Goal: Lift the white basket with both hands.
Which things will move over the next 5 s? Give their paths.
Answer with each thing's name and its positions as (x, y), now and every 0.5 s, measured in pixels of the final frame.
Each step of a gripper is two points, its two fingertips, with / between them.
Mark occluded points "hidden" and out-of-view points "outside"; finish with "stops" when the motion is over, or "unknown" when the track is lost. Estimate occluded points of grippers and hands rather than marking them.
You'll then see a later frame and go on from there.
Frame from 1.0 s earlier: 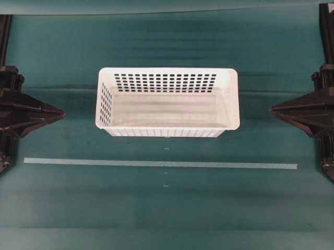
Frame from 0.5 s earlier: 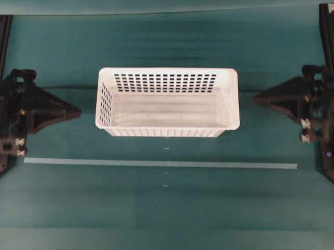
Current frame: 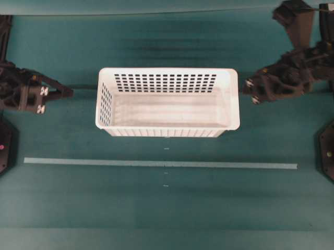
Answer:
white perforated basket: (167, 102) (167, 102) (167, 102) (167, 102) (167, 102) (167, 102) (167, 102) (166, 102) (165, 102) (165, 115) (165, 128)
robot's left gripper: (80, 94)/(80, 94) (85, 91)/(85, 91) (93, 85)/(93, 85) (97, 83)/(107, 86) (92, 89)/(125, 98) (90, 103)/(123, 107) (97, 108)/(129, 112) (114, 113)/(120, 114) (117, 113)/(118, 113) (116, 126)/(117, 126) (116, 138)/(117, 138)
robot's right gripper: (240, 89)/(240, 89) (243, 87)/(243, 87) (229, 81)/(231, 81) (209, 83)/(238, 77) (214, 93)/(248, 89) (209, 98)/(241, 98) (202, 104)/(233, 105) (215, 106)/(221, 106) (214, 106)/(221, 107) (217, 117)/(223, 118) (217, 131)/(223, 131)

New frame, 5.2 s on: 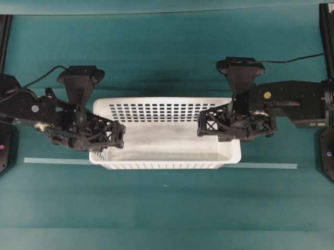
white perforated basket: (165, 133) (164, 144) (166, 148) (166, 150) stops
robot's left gripper: (115, 145)/(117, 145) (114, 155)/(116, 156) (116, 162)/(117, 162) (117, 163)/(118, 164) (115, 165)/(116, 165) (117, 166)/(118, 167) (109, 165)/(128, 170) (103, 162)/(134, 170) (94, 150)/(124, 155) (76, 130)/(96, 138) (79, 108)/(79, 134)
robot's right gripper: (217, 135)/(223, 135) (218, 148)/(224, 148) (219, 154)/(225, 154) (218, 156)/(224, 156) (217, 156)/(223, 156) (215, 158)/(222, 158) (199, 158)/(231, 158) (207, 157)/(239, 156) (213, 142)/(247, 142) (211, 112)/(234, 109) (229, 112)/(238, 89)

